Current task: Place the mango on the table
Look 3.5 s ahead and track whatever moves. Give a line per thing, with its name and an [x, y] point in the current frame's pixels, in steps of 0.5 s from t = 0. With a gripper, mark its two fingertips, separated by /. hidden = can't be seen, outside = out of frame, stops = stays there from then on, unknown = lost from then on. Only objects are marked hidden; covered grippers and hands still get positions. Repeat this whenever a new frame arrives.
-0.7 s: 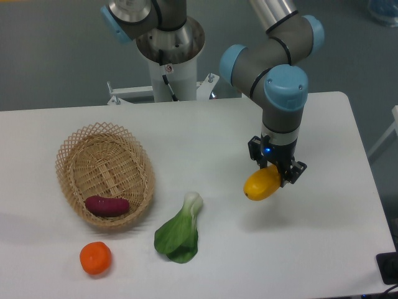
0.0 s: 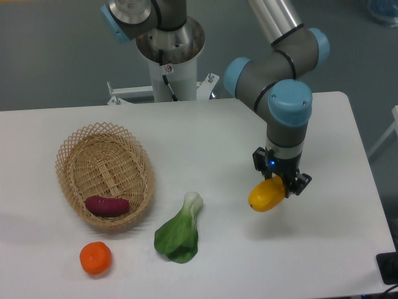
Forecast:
yellow mango: [267, 194] [260, 206] [253, 218] stops
gripper: [285, 192]/[272, 184] [284, 212]/[271, 204] [269, 216]/[257, 208] [271, 221]/[249, 208] [279, 226]/[249, 208] [284, 221]/[253, 203] [288, 206]/[259, 184] [293, 197]/[267, 171]

